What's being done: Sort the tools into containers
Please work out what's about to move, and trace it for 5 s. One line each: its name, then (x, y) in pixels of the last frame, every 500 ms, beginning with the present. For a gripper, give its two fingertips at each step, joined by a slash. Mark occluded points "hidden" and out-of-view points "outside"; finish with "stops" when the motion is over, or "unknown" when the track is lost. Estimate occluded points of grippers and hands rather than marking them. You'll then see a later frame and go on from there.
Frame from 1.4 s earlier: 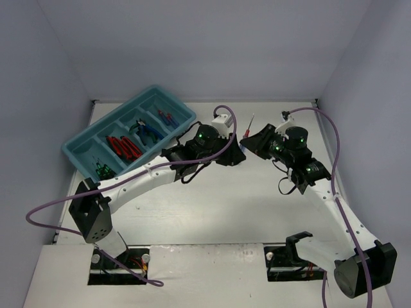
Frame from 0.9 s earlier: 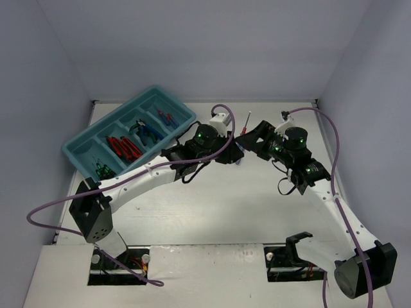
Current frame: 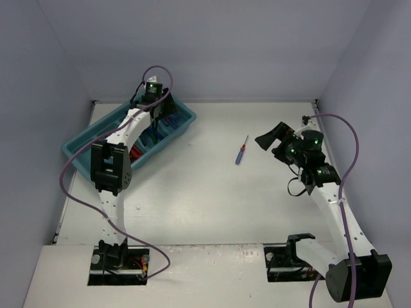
blue and red screwdriver: (241, 151) (241, 151) (241, 151) hidden hidden hidden hidden (167, 119) stops
robot's left gripper: (167, 115)/(177, 110) (195, 125)/(209, 124) (227, 155)/(240, 159) (229, 156)/(241, 159) (232, 157)/(236, 158) (188, 110)/(192, 109) (173, 119)/(177, 117) (163, 115)/(178, 108) (121, 120)/(148, 117) (50, 184)/(86, 176) (40, 200)/(76, 188)
robot's right gripper: (257, 138)/(273, 149) (262, 145)/(280, 155) (265, 151)/(285, 160) (263, 160)/(283, 168) (263, 161)/(282, 170) (264, 162)/(284, 169) (264, 162)/(284, 170) (264, 160)/(284, 167) (284, 138)/(310, 144) (297, 133)/(330, 137) (302, 151)/(336, 154)

